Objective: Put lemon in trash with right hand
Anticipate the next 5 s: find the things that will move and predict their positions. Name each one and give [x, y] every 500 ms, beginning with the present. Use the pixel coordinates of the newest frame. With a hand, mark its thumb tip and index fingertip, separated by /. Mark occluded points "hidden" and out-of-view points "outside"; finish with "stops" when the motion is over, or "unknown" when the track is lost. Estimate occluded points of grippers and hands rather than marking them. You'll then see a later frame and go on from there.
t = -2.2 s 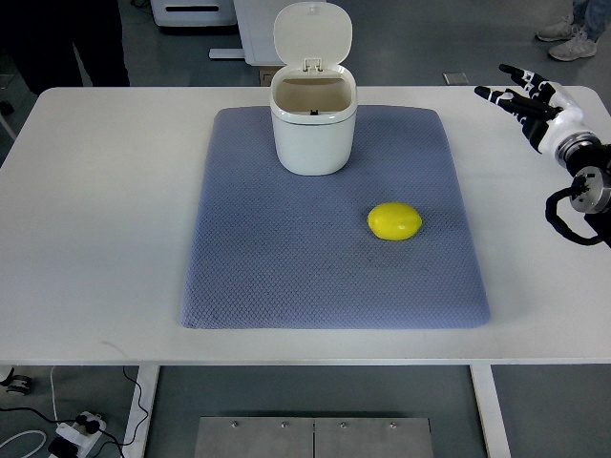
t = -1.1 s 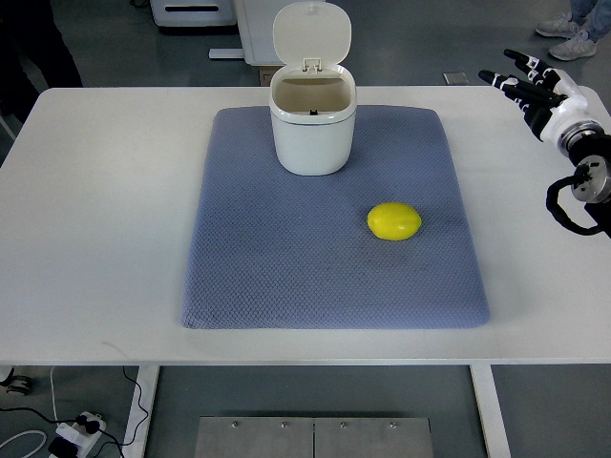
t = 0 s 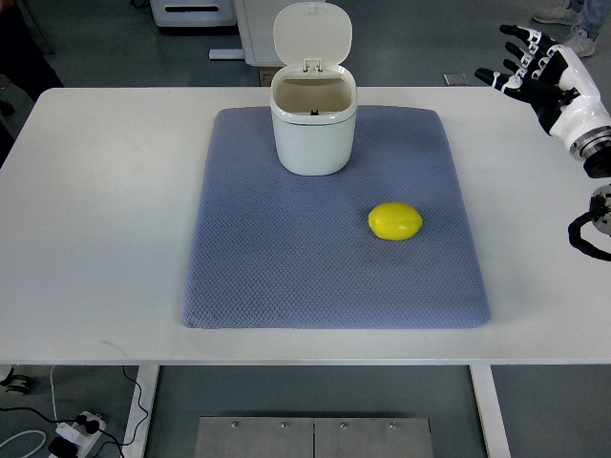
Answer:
yellow lemon: [394, 221] [394, 221] [394, 221] [394, 221] [394, 221] [394, 221] [394, 221] [394, 221] [394, 218] [412, 192] [471, 124]
black and white robot hand: [476, 73]/[501, 29] [454, 151]/[464, 95] [431, 213]/[429, 156] [414, 227]/[412, 173] [392, 234]/[390, 184] [389, 237]/[387, 190] [390, 241]/[387, 194] [381, 241]/[376, 198] [379, 235]/[374, 198] [396, 207]/[394, 171] [452, 138]/[455, 103]

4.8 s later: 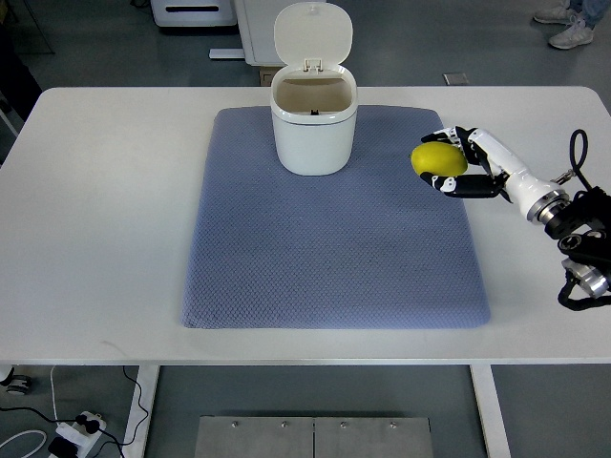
yellow lemon: [439, 161] [513, 74] [461, 62] [393, 55] [350, 55] [329, 58] [321, 61] [326, 61] hidden hidden hidden
black and white robot hand: [422, 176]/[422, 140] [493, 88]/[499, 52] [441, 76]/[446, 40] [374, 70]/[377, 33] [331, 70]/[334, 34] [310, 73]/[313, 37] [301, 75]/[304, 40] [303, 80]/[307, 37] [315, 87]/[320, 32] [379, 91]/[389, 40] [442, 95]/[457, 47]

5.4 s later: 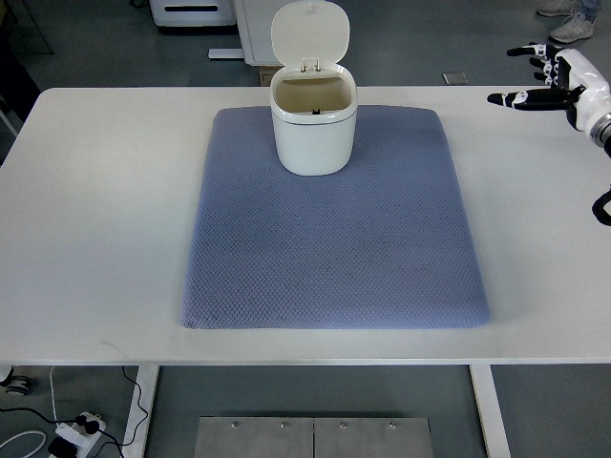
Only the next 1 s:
black and white robot hand: [489, 98]/[508, 52] [475, 104]/[498, 73] [462, 110]/[489, 94]

